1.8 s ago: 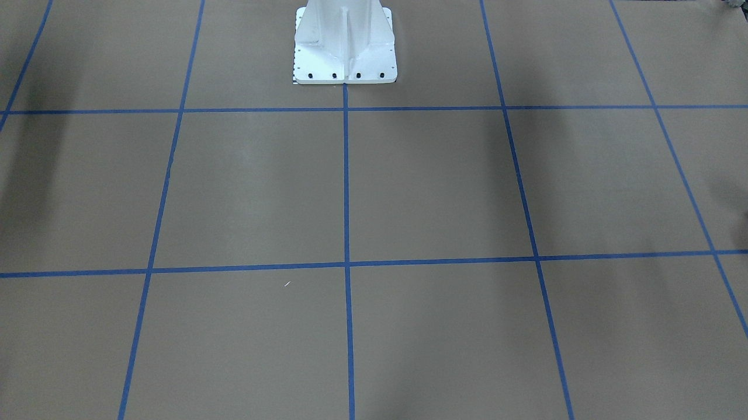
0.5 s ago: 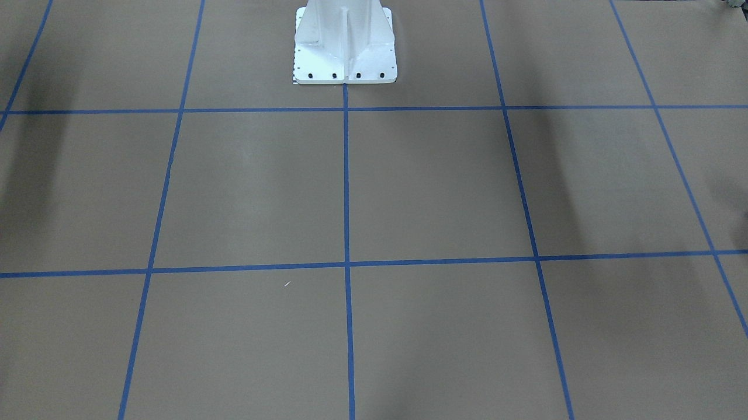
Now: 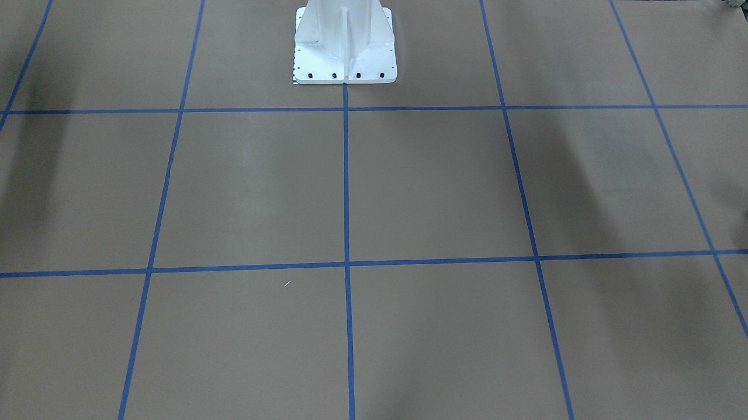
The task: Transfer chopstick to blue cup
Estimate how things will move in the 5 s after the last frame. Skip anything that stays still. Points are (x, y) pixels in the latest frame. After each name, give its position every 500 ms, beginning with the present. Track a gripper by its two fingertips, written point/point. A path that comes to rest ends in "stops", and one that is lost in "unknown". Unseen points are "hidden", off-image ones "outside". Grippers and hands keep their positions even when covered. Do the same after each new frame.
blue cup: hidden hidden hidden hidden hidden hidden hidden (746, 201) (673, 200) (550, 199) (470, 203)
robot's left gripper: outside outside outside outside outside outside outside outside (694, 180)/(692, 180) (532, 184)/(530, 184) (411, 207)/(409, 207)

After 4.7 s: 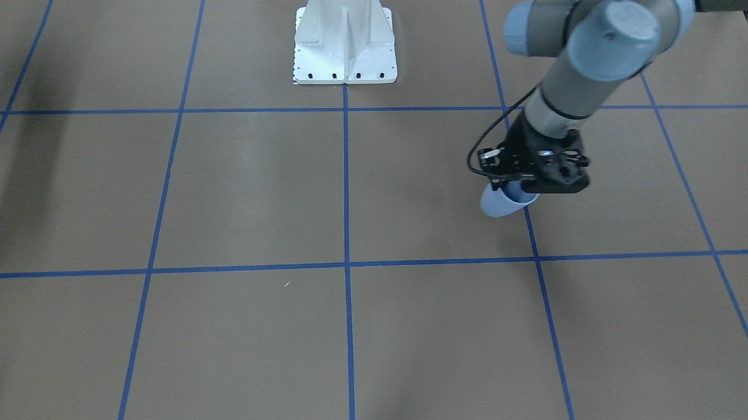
blue cup: (508, 198) (451, 206) (394, 214) (350, 219) (347, 218) stops
robot's left gripper: (487, 187)/(485, 187) (381, 217)/(379, 217) (339, 214)/(337, 214) (331, 211)/(329, 211) (331, 209)/(329, 209) (335, 209)/(327, 209) (354, 203)/(309, 202) (460, 195)/(412, 192) (630, 194)/(578, 185) outside/(718, 171) outside

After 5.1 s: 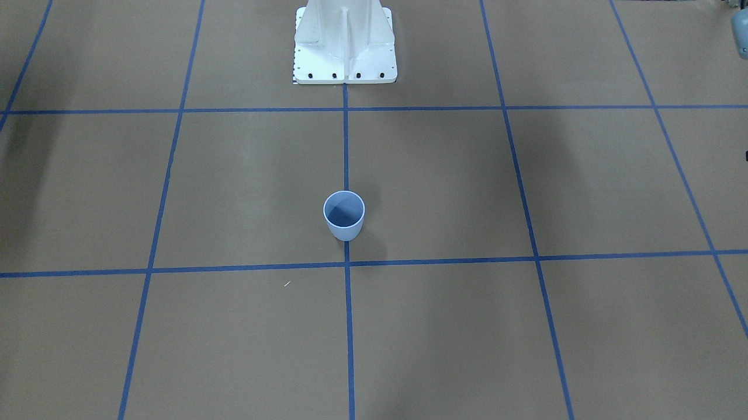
pink chopstick: hidden hidden hidden hidden hidden hidden hidden hidden (4, 255) (107, 220) (242, 174)
robot's right gripper: outside outside outside outside outside outside outside outside outside (75, 133)/(71, 133) (227, 123)/(223, 123)

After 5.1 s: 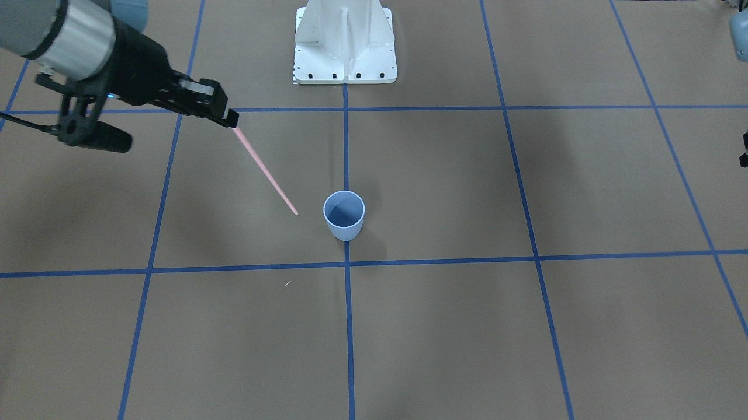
pink chopstick: (263, 167) (288, 167) (313, 168) (326, 177) (328, 192) stops
robot's right gripper: (243, 121)/(239, 121) (301, 112)/(297, 112) (309, 124)/(304, 124) (317, 133)/(299, 131) (299, 146)/(266, 144) (127, 180)/(87, 175) outside outside outside outside outside

